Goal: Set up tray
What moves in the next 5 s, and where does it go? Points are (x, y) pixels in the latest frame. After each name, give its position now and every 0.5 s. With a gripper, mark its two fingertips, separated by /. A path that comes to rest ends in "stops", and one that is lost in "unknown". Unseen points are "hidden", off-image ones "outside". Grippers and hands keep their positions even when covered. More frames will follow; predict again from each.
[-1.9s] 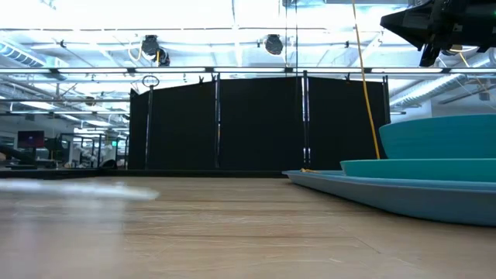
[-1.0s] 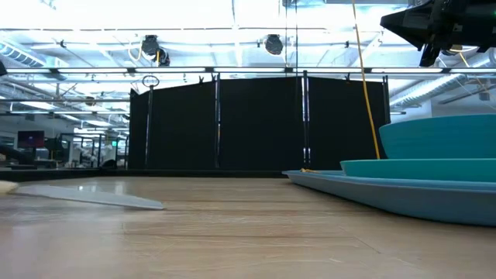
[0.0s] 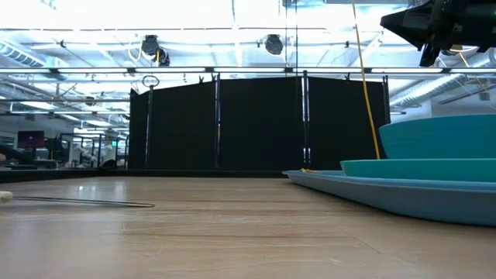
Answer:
knife with wooden handle: (56, 199) (59, 199) (59, 201) (56, 182) (82, 231) (93, 250) (93, 250) (93, 250) (93, 233) (93, 228) (102, 245)

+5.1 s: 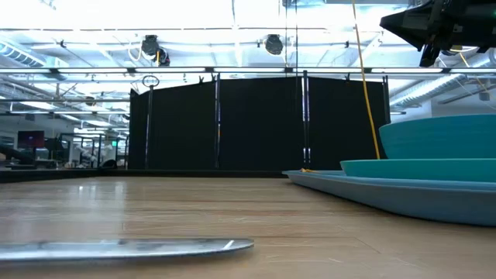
knife with wooden handle: (105, 250) (110, 258) (116, 267) (155, 193) (194, 119) (222, 77) (236, 83) (250, 88) (266, 102) (284, 122) (297, 126)
robot's left gripper: outside outside outside outside (36, 119)/(14, 119) (173, 88)/(170, 87) (220, 94)/(220, 92) (215, 104)/(215, 102) (227, 105)/(227, 103) (242, 136)/(242, 135) (253, 135)/(252, 134)

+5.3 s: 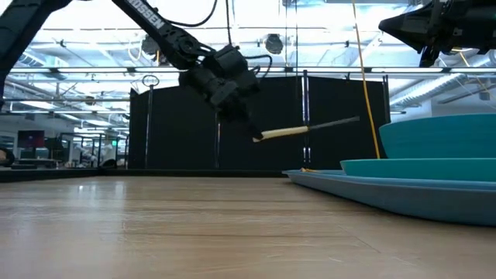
knife with wooden handle: (305, 129) (319, 135) (332, 141) (343, 146) (349, 146) (357, 144) (362, 154) (358, 159) (355, 166) (358, 170) (361, 168)
robot's left gripper: (261, 139)/(260, 138) (276, 150)/(276, 148) (287, 155)/(287, 153) (297, 151)/(298, 149) (301, 155)/(302, 153) (309, 158)/(311, 156) (312, 165)/(313, 162) (314, 166)/(316, 164) (306, 174)/(307, 173) (307, 175)/(308, 174) (310, 173)/(311, 172)

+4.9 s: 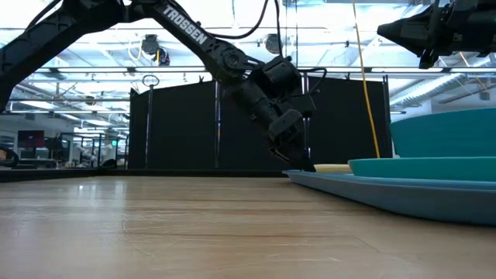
robot's left gripper: (310, 173)/(311, 173) (310, 173)/(312, 172) (315, 169)/(317, 168) (313, 167)/(315, 166) (294, 119)/(294, 119) (248, 71)/(248, 71) (195, 65)/(195, 65) (160, 79)/(160, 79) (141, 92)/(141, 92) (157, 109)/(156, 108) (158, 111)/(157, 110)

